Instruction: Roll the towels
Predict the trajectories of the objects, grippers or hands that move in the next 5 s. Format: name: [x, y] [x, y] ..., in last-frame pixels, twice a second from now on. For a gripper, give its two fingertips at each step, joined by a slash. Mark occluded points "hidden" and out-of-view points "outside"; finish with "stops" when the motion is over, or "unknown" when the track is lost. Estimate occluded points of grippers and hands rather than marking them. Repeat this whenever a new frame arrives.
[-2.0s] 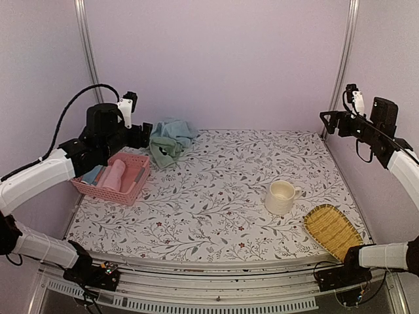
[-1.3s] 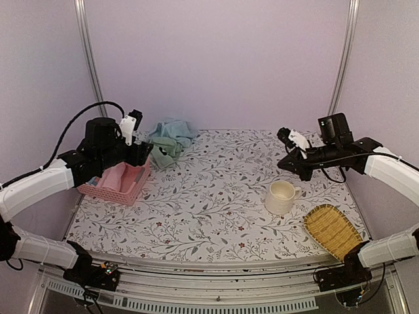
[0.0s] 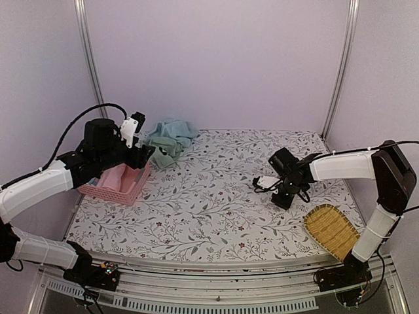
green panda towel: [164, 150] [164, 150] [164, 150] [164, 150] [164, 150] [164, 150] [164, 145] [155, 116] [174, 129] [221, 193] [228, 201]
robot's left gripper: [138, 140]/[154, 149] [138, 140]/[155, 149] [137, 141]/[153, 149] [148, 137]/[162, 138] [144, 146]/[154, 145] [149, 146]/[156, 145] [153, 140]/[153, 140] [146, 39]/[146, 39] [235, 120]/[235, 120] [231, 172]/[240, 179] [166, 194]/[178, 199]
robot's right gripper: [277, 200]/[277, 200] [296, 169]/[297, 169] [270, 155]/[274, 151] [272, 172]/[280, 158] [284, 172]/[293, 158] [284, 172]/[293, 159] [285, 172]/[294, 158] [285, 173]/[294, 160] [285, 173]/[294, 160] [286, 176]/[293, 163] [281, 202]/[283, 190]

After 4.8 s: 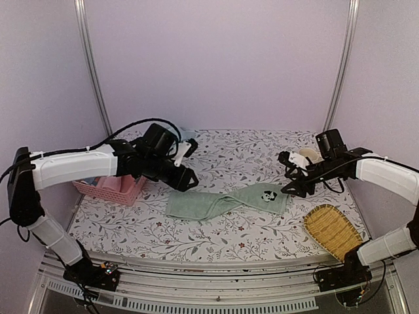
green panda towel: [228, 201] [228, 201] [228, 201] [228, 201] [228, 201] [228, 200] [229, 200] [229, 199] [229, 199] [233, 194] [236, 189]
robot's left gripper: [186, 178]/[198, 184] [164, 190]/[176, 194] [164, 191]/[176, 195] [163, 191]/[176, 195] [162, 192]/[175, 196] [163, 199]/[172, 202] [161, 210]/[170, 214] [159, 212]/[167, 212] [169, 214]/[172, 213] [165, 171]/[166, 171] [155, 168]/[155, 168]
robot's right gripper: [282, 190]/[286, 176] [283, 211]/[284, 203] [282, 214]/[283, 204] [281, 215]/[282, 207] [278, 209]/[278, 207] [287, 167]/[287, 167] [285, 176]/[285, 175] [284, 176]/[284, 176] [284, 178]/[284, 177] [288, 157]/[289, 157] [298, 138]/[298, 138]

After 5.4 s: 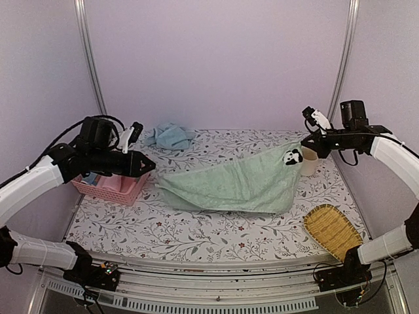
green panda towel: [239, 185] [253, 218] [253, 218] [253, 218] [252, 218] [250, 218] [236, 192] [215, 153] [221, 197] [223, 204] [224, 206]
robot's left gripper: [151, 168]/[156, 168] [165, 203]/[173, 204] [174, 220]/[184, 222] [181, 219]/[190, 221] [176, 220]/[185, 224] [178, 221]/[182, 222] [170, 195]/[170, 195] [143, 133]/[144, 133] [141, 155]/[141, 155] [156, 173]/[165, 176] [156, 181]/[168, 184]
robot's right gripper: [302, 143]/[303, 143] [294, 170]/[295, 170] [294, 171]/[294, 171] [294, 172]/[294, 171] [293, 172]/[294, 172] [293, 173]/[293, 173] [292, 160]/[293, 160] [298, 120]/[299, 120] [306, 154]/[306, 153] [281, 166]/[285, 164] [287, 174]/[292, 169]

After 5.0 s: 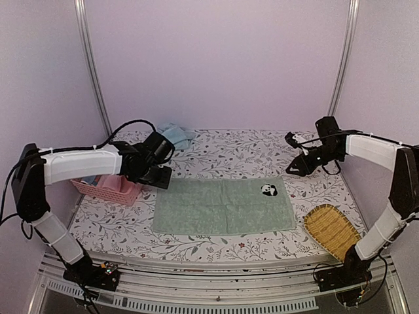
green panda towel: [224, 206] [224, 206] [222, 208] [220, 212] [219, 213] [219, 213] [219, 213] [219, 213] [219, 213] [222, 212] [228, 208]
robot's left gripper: [155, 178]/[168, 181] [163, 211]/[163, 211] [158, 225]/[158, 225] [154, 240]/[154, 240] [151, 214]/[164, 216] [146, 173]/[175, 177] [145, 168]/[168, 166] [153, 182]/[173, 179] [168, 187]/[176, 186] [167, 188]/[176, 187] [162, 189]/[169, 187]
robot's right gripper: [287, 171]/[292, 166] [286, 206]/[288, 201] [288, 216]/[290, 211] [289, 220]/[290, 216] [285, 197]/[288, 190] [277, 164]/[288, 148] [273, 167]/[279, 163] [272, 176]/[278, 173] [270, 176]/[274, 175] [272, 176]/[273, 176] [279, 170]/[280, 169]

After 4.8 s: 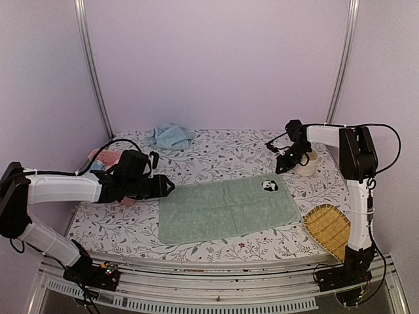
green panda towel: [227, 209] [230, 207] [230, 207] [230, 207] [230, 207] [230, 207] [227, 205] [225, 198] [223, 196] [226, 204] [226, 207]
robot's left gripper: [164, 188]/[173, 186] [162, 186]/[171, 184] [163, 182]/[171, 180] [163, 189]/[170, 188] [165, 188]/[169, 187] [167, 185]/[169, 185] [161, 182]/[161, 182] [157, 177]/[157, 177] [156, 174]/[156, 174] [159, 194]/[159, 194] [159, 207]/[159, 207]
robot's right gripper: [278, 172]/[278, 171] [279, 169]/[280, 169] [279, 171]/[280, 170] [278, 171]/[279, 170] [278, 171]/[279, 170] [278, 171]/[279, 170] [277, 171]/[278, 170] [279, 158]/[280, 158] [282, 157]/[282, 157] [286, 171]/[286, 170] [291, 186]/[292, 185]

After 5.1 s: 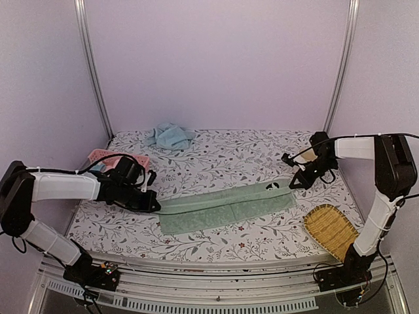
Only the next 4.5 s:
robot's left gripper: [159, 208]/[159, 208] [162, 210]/[162, 210] [163, 220]/[163, 220] [160, 219]/[166, 219] [167, 206]/[169, 206] [170, 210]/[170, 210] [169, 211]/[169, 211] [172, 234]/[172, 234] [174, 225]/[174, 225] [171, 228]/[171, 228]
robot's right gripper: [291, 186]/[292, 186] [296, 185]/[297, 185] [297, 194]/[297, 194] [297, 195]/[299, 189] [285, 181]/[287, 180] [285, 188]/[286, 188] [282, 181]/[285, 180] [283, 172]/[286, 170] [286, 168]/[291, 164] [287, 187]/[293, 184]

